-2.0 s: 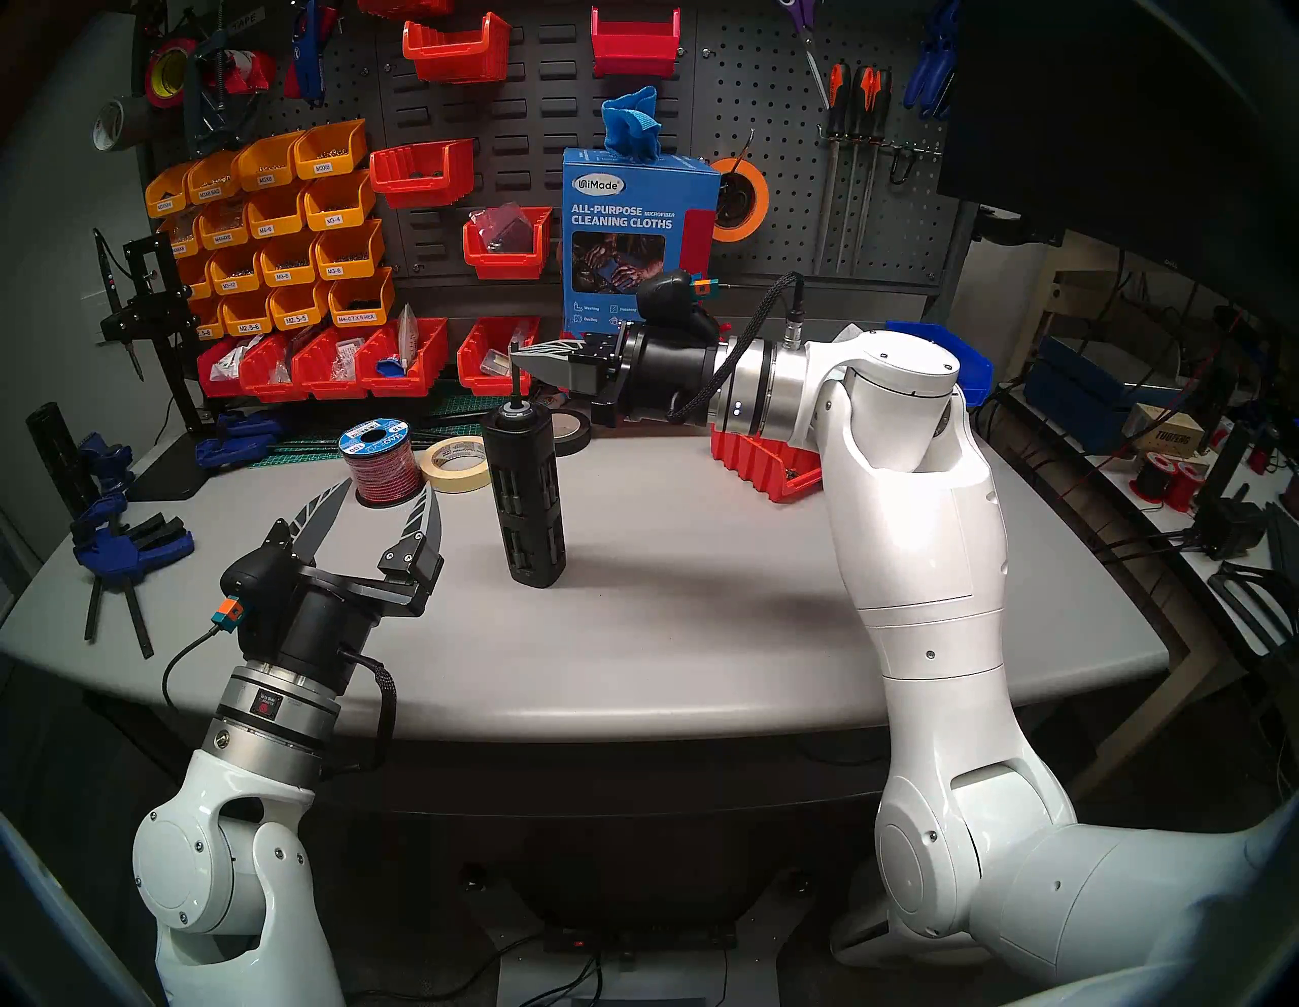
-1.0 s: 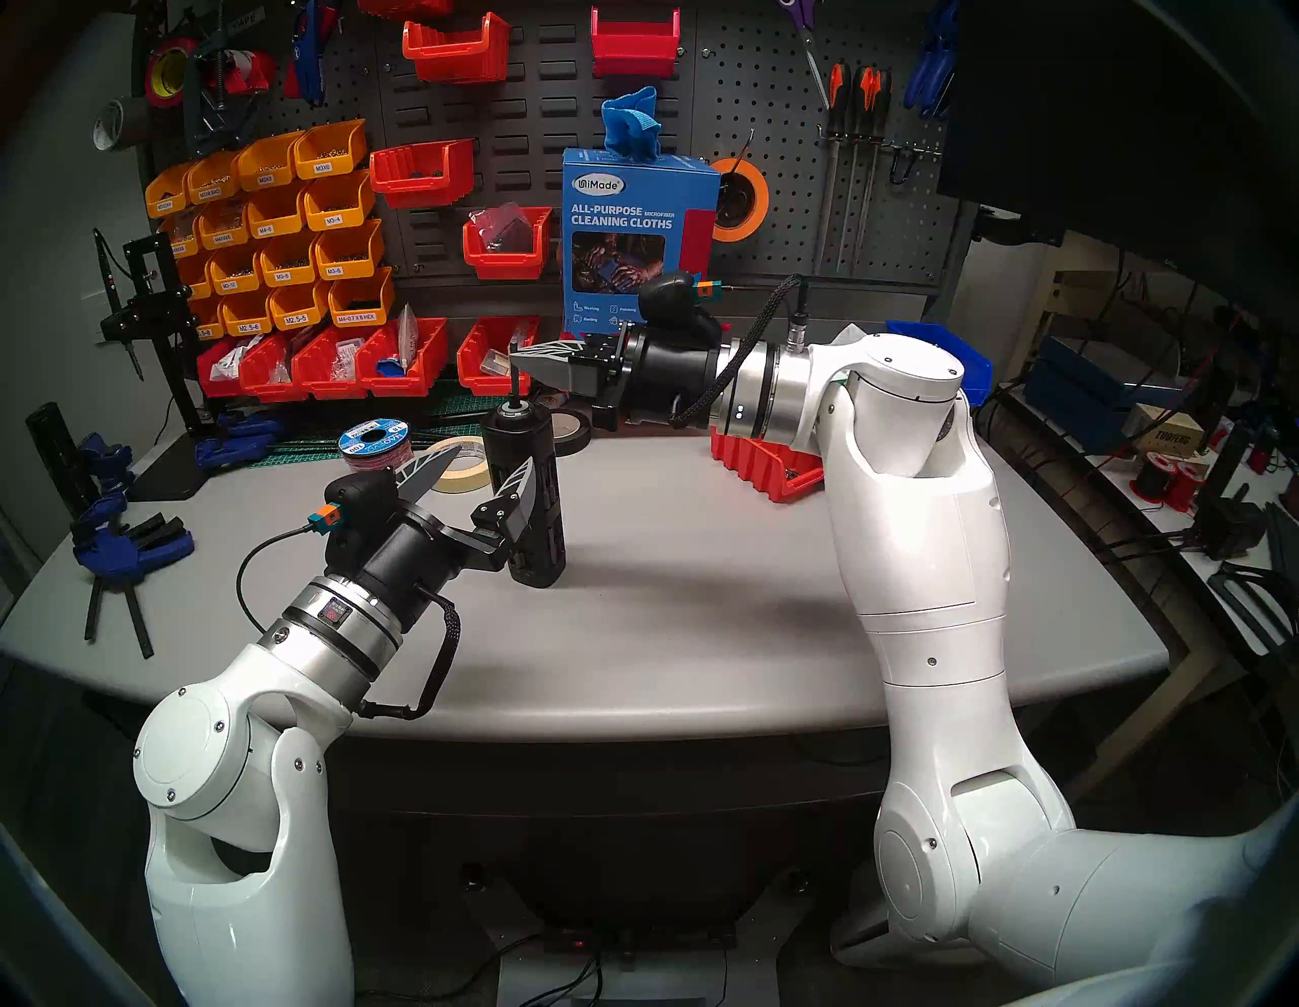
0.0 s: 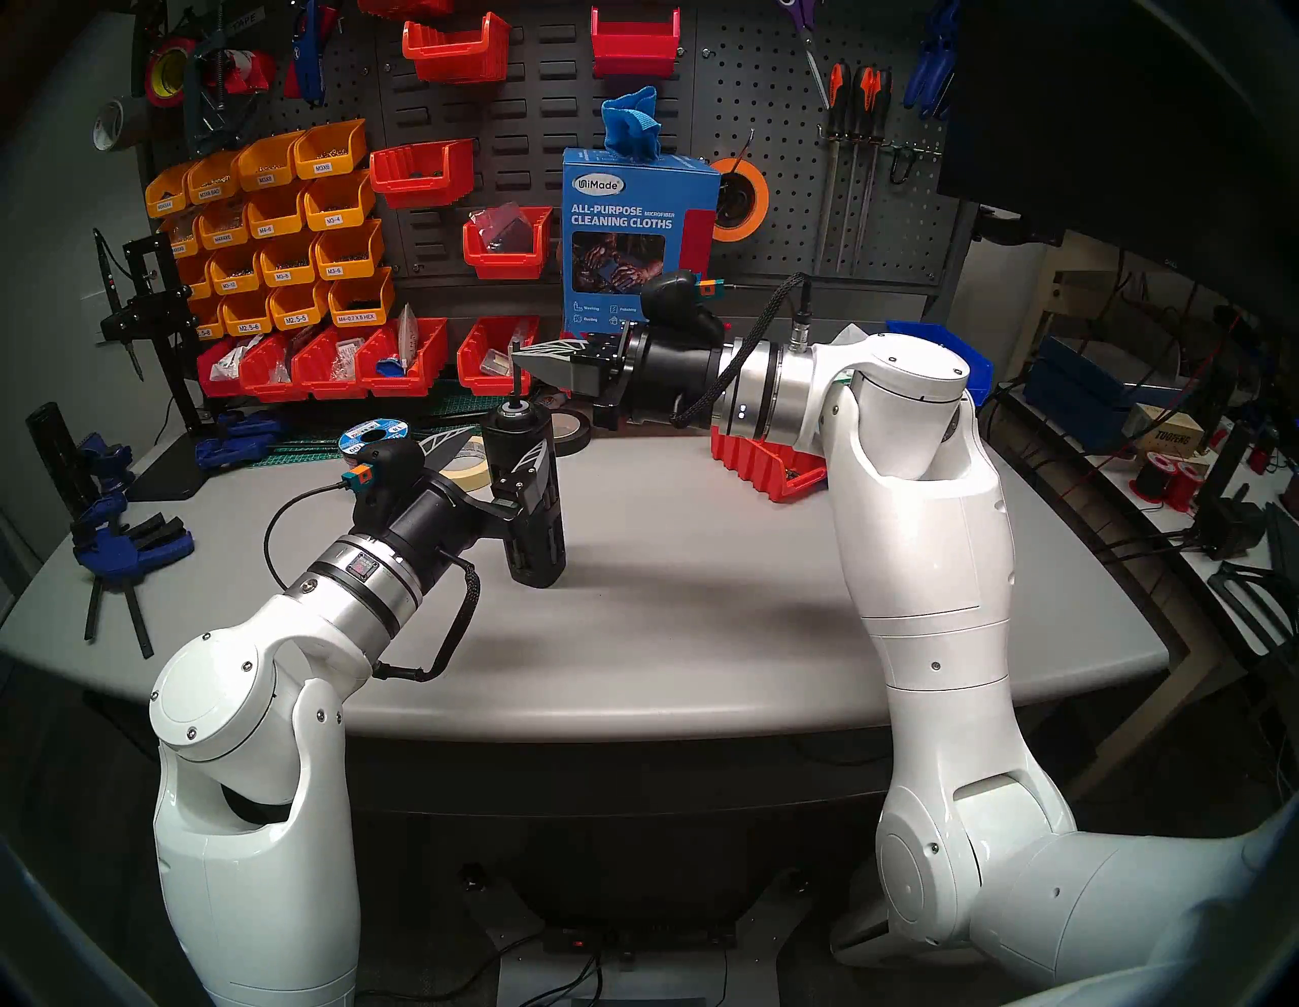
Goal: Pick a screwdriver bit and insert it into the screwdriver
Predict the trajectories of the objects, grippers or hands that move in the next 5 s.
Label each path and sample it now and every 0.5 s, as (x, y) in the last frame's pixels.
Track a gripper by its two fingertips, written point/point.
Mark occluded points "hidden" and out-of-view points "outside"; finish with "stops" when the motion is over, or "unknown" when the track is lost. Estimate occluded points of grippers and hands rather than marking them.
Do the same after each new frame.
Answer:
robot's left gripper: (451, 452)/(521, 468) (465, 451)/(518, 461) (481, 456)/(512, 462) (482, 461)/(514, 467) (491, 463)/(523, 469) (494, 466)/(526, 472) (488, 464)/(518, 472) (497, 462)/(526, 473) stops

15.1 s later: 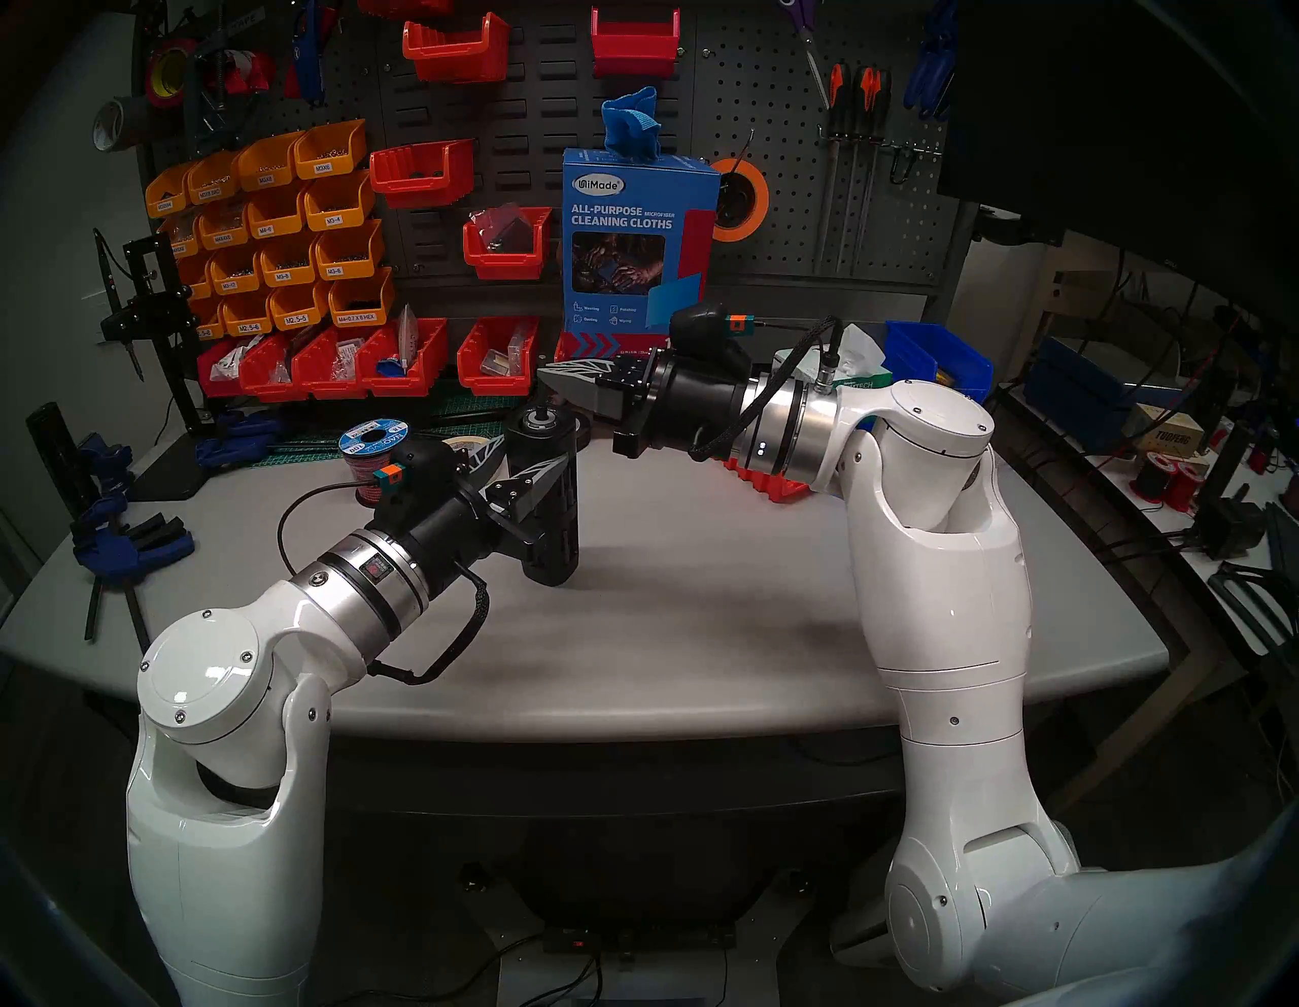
black electric screwdriver: (544, 495) (538, 499) (531, 494) (523, 489) (510, 483) stops
thin metal screwdriver bit: (542, 388) (536, 384) (524, 381) (512, 377) (499, 370) stops
robot's left gripper: (500, 462)/(526, 475) (496, 466)/(524, 478) (490, 462)/(519, 472) (484, 457)/(514, 466) (467, 452)/(498, 460) (469, 453)/(499, 461) (467, 455)/(495, 463) (472, 479)/(514, 494) (468, 480)/(520, 498) (457, 479)/(516, 499) (426, 489)/(491, 513)
robot's right gripper: (592, 385)/(592, 386) (587, 379)/(586, 380) (572, 384)/(571, 385) (563, 384)/(562, 385) (568, 399)/(567, 400) (584, 386)/(583, 387) (614, 372)/(572, 410) (619, 369)/(577, 407) stops

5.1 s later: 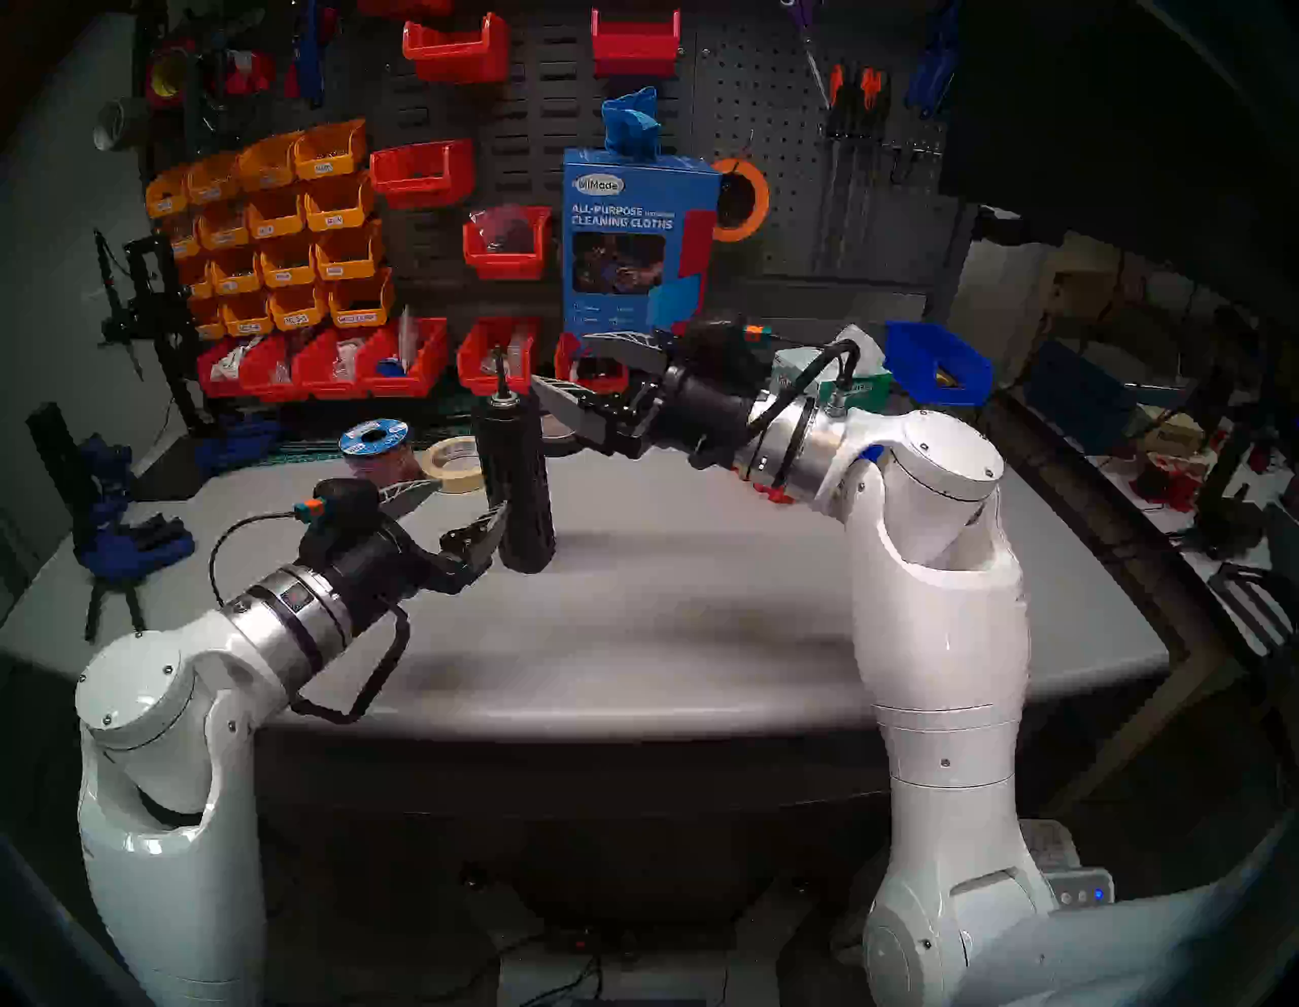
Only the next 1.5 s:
robot's left gripper: (419, 494)/(483, 519) (326, 484)/(393, 499) (293, 464)/(365, 470) (303, 470)/(376, 478)
robot's right gripper: (622, 359)/(580, 399) (654, 360)/(608, 397) (695, 388)/(646, 420) (700, 397)/(650, 428)

